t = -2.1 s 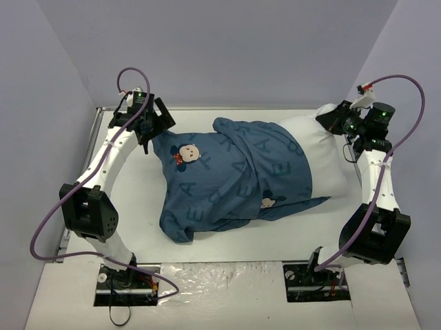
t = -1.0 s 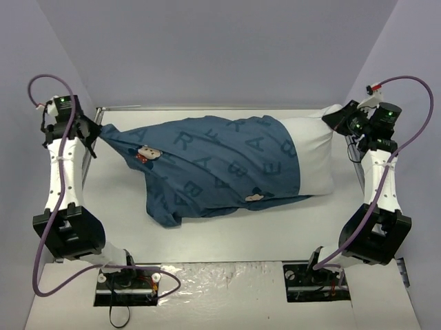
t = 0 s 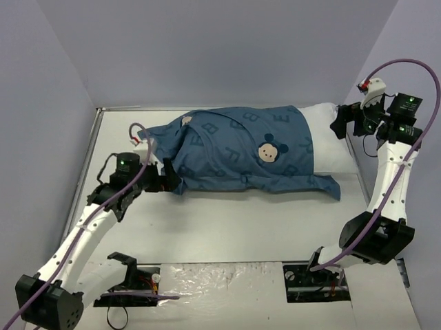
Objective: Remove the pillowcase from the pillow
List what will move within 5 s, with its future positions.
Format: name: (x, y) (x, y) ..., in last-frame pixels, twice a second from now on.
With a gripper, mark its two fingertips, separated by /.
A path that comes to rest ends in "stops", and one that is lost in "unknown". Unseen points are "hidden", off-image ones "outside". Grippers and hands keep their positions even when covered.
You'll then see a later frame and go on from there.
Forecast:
blue patterned pillowcase: (242, 150) (241, 151) (242, 151) (226, 152) (211, 156) (206, 161) (209, 165) (212, 170) (209, 179) (227, 170) (213, 174)
white pillow: (269, 144) (269, 146) (269, 146) (266, 148) (266, 151) (265, 157) (265, 160) (264, 164) (267, 172) (290, 170) (278, 171)
robot's left gripper: (158, 178)/(181, 179) (174, 181)/(195, 187) (186, 178)/(191, 181) (140, 154)/(141, 154) (115, 154)/(117, 154) (105, 144)/(130, 136) (152, 118)/(170, 110) (193, 142)/(198, 140) (155, 126)/(156, 125) (105, 140)/(106, 139) (180, 157)/(199, 157)
robot's right gripper: (330, 125)/(355, 116) (325, 156)/(346, 144) (324, 166)/(338, 160) (320, 153)/(321, 152) (342, 154)/(344, 154) (341, 127)/(361, 124) (301, 116)/(322, 125) (302, 142)/(303, 143) (311, 132)/(312, 132) (353, 138)/(354, 139) (317, 140)/(339, 129)

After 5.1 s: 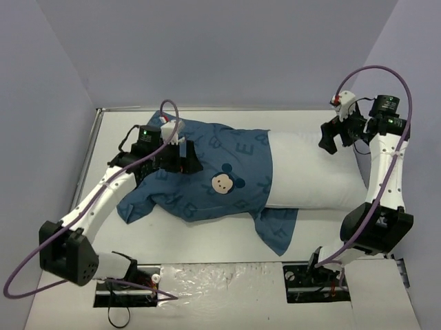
blue patterned pillowcase: (209, 175) (206, 170) (212, 160) (210, 156) (218, 169) (221, 173) (221, 173) (209, 176) (181, 183) (166, 185) (169, 181)
white pillow: (274, 172) (278, 169) (277, 164) (272, 161) (294, 163) (302, 164) (302, 164) (287, 163) (254, 161) (232, 159) (239, 158)
robot's left gripper: (181, 163)/(201, 165) (179, 196)/(201, 204) (181, 194)/(182, 194) (155, 174)/(156, 174) (108, 152)/(110, 151) (173, 146)/(193, 139) (189, 142)/(207, 130) (196, 153)/(201, 148) (161, 164)/(161, 163) (148, 164)/(148, 163) (150, 161)/(151, 160)
robot's right gripper: (319, 144)/(338, 129) (288, 182)/(296, 157) (299, 160)/(300, 159) (299, 154)/(300, 153) (331, 134)/(332, 133) (308, 126)/(334, 118) (333, 115)/(359, 124) (335, 119)/(360, 129) (331, 124)/(355, 133) (301, 103)/(318, 112) (269, 118)/(280, 123)

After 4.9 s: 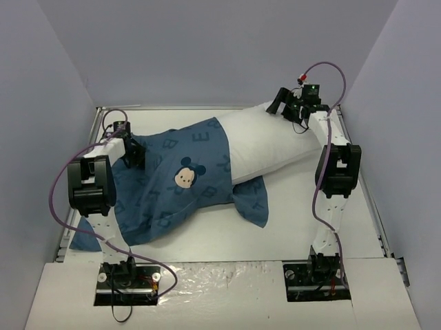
blue patterned pillowcase: (166, 184) (181, 172) (201, 172) (197, 177) (194, 179) (194, 179) (193, 176) (202, 172) (196, 173) stops
white pillow: (234, 158) (256, 156) (286, 164) (281, 167) (278, 168) (278, 168) (279, 166) (290, 166) (286, 165) stops
robot's left gripper: (150, 163)/(150, 162) (138, 142)/(139, 141) (103, 128)/(104, 127) (181, 124)/(200, 113) (179, 156)/(191, 135) (186, 158)/(191, 142) (169, 142)/(170, 140) (109, 118)/(109, 115) (171, 132)/(193, 132) (190, 177)/(213, 185) (189, 195)/(212, 205)
robot's right gripper: (268, 112)/(285, 120) (292, 124)/(293, 125) (354, 135)/(356, 136) (334, 132)/(336, 132) (333, 135)/(335, 135) (332, 135)/(334, 135) (335, 136)/(337, 136) (348, 138)/(355, 140) (286, 160)/(291, 132) (280, 195)/(278, 166) (285, 195)/(286, 169)

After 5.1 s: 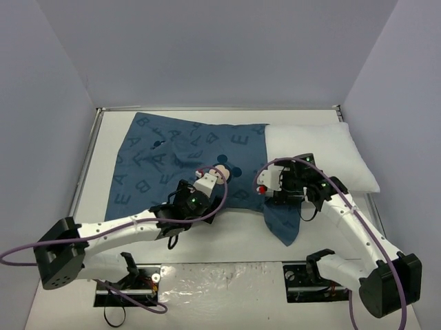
blue patterned pillowcase: (194, 173) (193, 164) (181, 162) (160, 166) (160, 169) (168, 165) (170, 164) (172, 164) (168, 160) stops
white pillow: (285, 163) (281, 159) (271, 150) (287, 156) (305, 165) (305, 166) (298, 172) (298, 161) (286, 210) (287, 202) (287, 202)
robot's left gripper: (187, 194)/(210, 205) (188, 181)/(189, 181) (134, 153)/(135, 152) (91, 136)/(93, 135) (131, 133)/(133, 133) (169, 113)/(170, 113) (185, 136)/(188, 136) (165, 146)/(188, 146) (139, 159)/(165, 160) (142, 171)/(166, 172) (139, 177)/(164, 177)
robot's right gripper: (285, 193)/(287, 167) (283, 175)/(284, 170) (286, 149)/(287, 147) (335, 151)/(336, 150) (327, 146)/(328, 145) (320, 127)/(322, 125) (305, 166)/(306, 164) (301, 136)/(313, 130) (309, 128)/(339, 121) (315, 133)/(345, 131) (336, 137)/(370, 140)

